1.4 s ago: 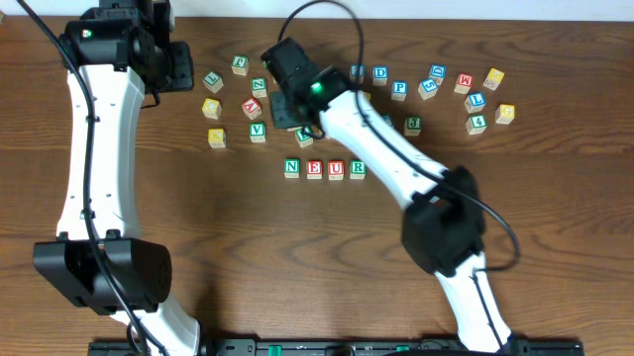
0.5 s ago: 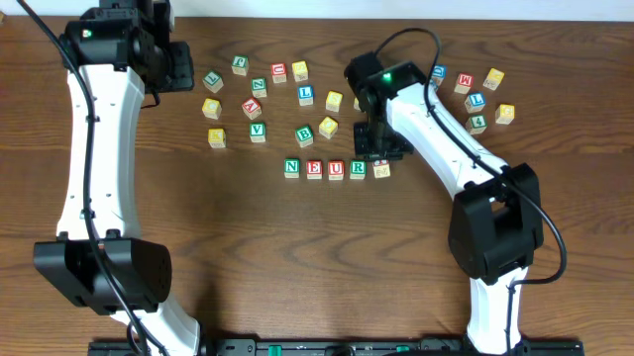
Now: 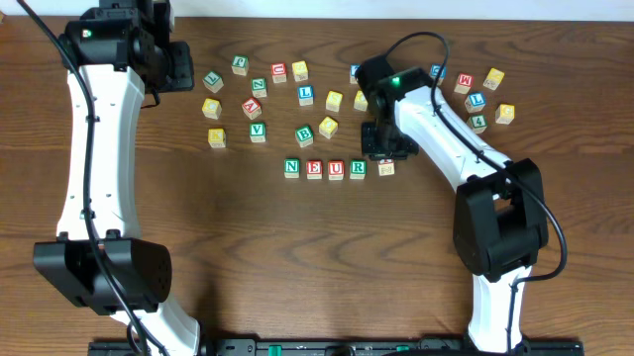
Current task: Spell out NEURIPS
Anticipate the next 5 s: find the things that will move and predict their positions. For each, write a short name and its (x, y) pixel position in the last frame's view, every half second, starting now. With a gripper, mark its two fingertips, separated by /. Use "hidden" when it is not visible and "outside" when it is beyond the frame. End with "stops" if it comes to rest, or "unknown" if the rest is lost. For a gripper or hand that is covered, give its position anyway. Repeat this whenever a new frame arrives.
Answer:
robot's right gripper: (380, 157)/(389, 157) (376, 158)/(385, 158) (372, 157)/(384, 157) (374, 162)/(386, 162) (376, 167)/(386, 167) (371, 164)/(386, 165) (368, 144)/(384, 144) (363, 132)/(381, 132) (358, 129)/(377, 129) (356, 127)/(376, 127) (352, 119)/(373, 119)

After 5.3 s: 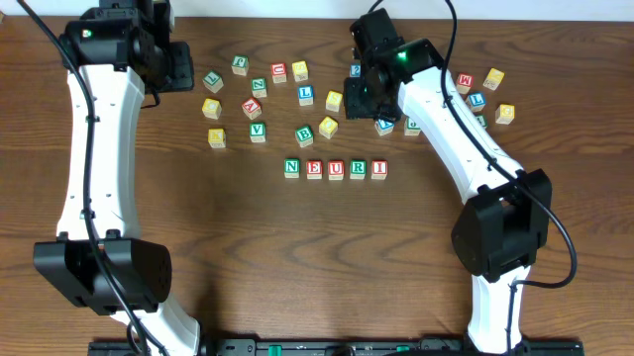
blue P block: hidden (399, 90) (399, 90) (399, 90) (399, 90) (399, 90) (399, 90) (400, 91) (400, 92) (413, 98) (416, 136)
robot's right gripper: (348, 108)/(369, 108) (374, 97)/(395, 99) (388, 69)/(413, 72) (385, 81)/(409, 84) (387, 80)/(410, 83) (388, 78)/(412, 81) (390, 82)/(410, 85) (393, 86)/(407, 88) (397, 88)/(406, 89) (410, 79)/(420, 81) (417, 135)/(427, 136)

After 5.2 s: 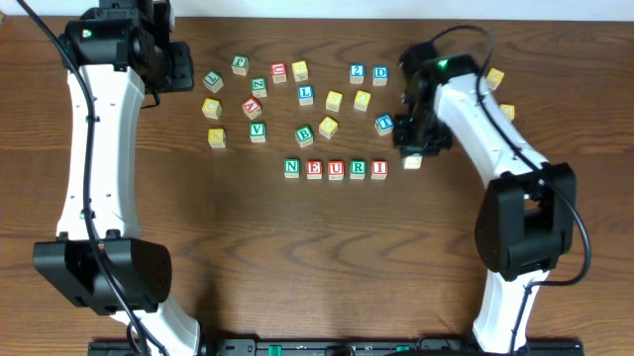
blue P block: (412, 159) (403, 167) stops
robot's right gripper: (406, 155)/(416, 155) (397, 163)/(407, 163) (396, 165)/(407, 166) (396, 168)/(408, 168) (393, 167)/(411, 168) (373, 85)/(397, 87) (318, 88)/(340, 91) (327, 88)/(345, 92) (328, 93)/(343, 96) (330, 97)/(342, 99) (331, 104)/(341, 104)

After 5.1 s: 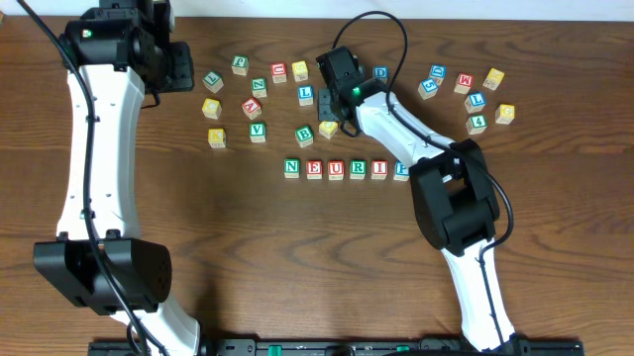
yellow S block: hidden hidden (443, 142) (438, 149) (430, 159) (422, 170) (421, 171) hidden (420, 174) stops
robot's right gripper: (332, 105)/(342, 105) (359, 85)/(369, 85) (431, 122)/(443, 123) (431, 156)/(441, 157) (423, 166)/(433, 167) (416, 168)/(429, 169) (416, 170)/(428, 171) (416, 173)/(428, 174) (408, 177)/(431, 178) (410, 167)/(434, 168) (441, 159)/(449, 160)

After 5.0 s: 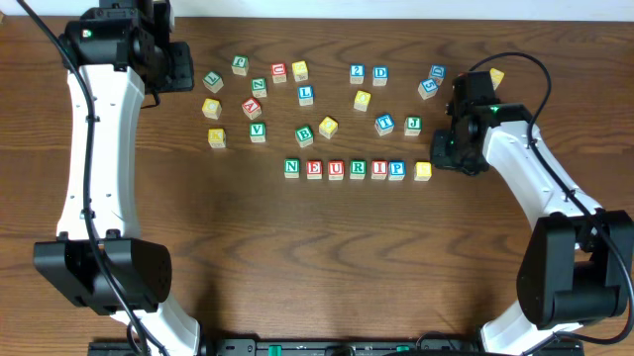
green R block: (358, 169) (358, 169) (358, 169) (358, 169) (358, 169) (356, 169) (354, 169) (352, 169) (348, 169) (345, 170) (342, 170)
red I block: (379, 169) (379, 169) (379, 169) (379, 169) (379, 169) (375, 169) (371, 169) (367, 169) (363, 169) (359, 170) (356, 170)
blue P block: (396, 170) (396, 170) (396, 170) (396, 170) (396, 170) (391, 170) (386, 170) (382, 170) (378, 170) (374, 170) (371, 170)
yellow S block: (423, 171) (423, 171) (421, 171) (419, 170) (417, 170) (410, 171) (402, 171) (396, 172) (392, 172) (388, 171) (385, 171)
robot's right gripper: (441, 159)/(449, 160) (445, 165)/(454, 166) (440, 169)/(451, 171) (433, 169)/(444, 170) (428, 165)/(439, 167) (422, 164)/(433, 165) (417, 165)/(428, 166) (405, 165)/(416, 166) (402, 163)/(413, 164) (394, 165)/(411, 165) (404, 144)/(422, 147)

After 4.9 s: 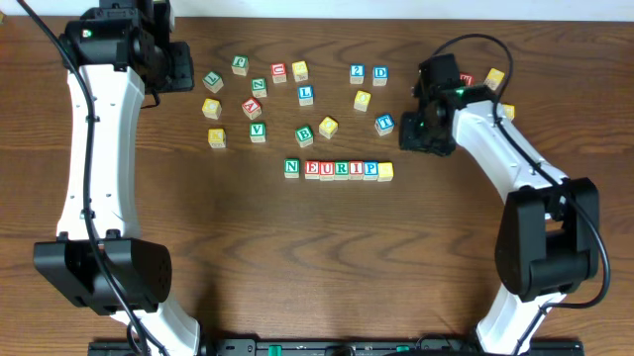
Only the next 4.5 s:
robot's left gripper: (163, 77)/(185, 76) (163, 73)/(185, 72) (176, 74)/(181, 74) (188, 102)/(190, 102) (188, 101)/(190, 101) (199, 113)/(201, 113) (225, 126)/(226, 126) (225, 129)/(227, 129) (231, 131)/(233, 131) (230, 123)/(231, 123)
robot's right gripper: (402, 142)/(421, 144) (405, 158)/(421, 161) (404, 161)/(416, 163) (402, 176)/(402, 176) (386, 180)/(386, 180) (390, 176)/(390, 176) (388, 172)/(388, 172) (386, 164)/(386, 164) (386, 160)/(388, 160) (381, 131)/(383, 132)

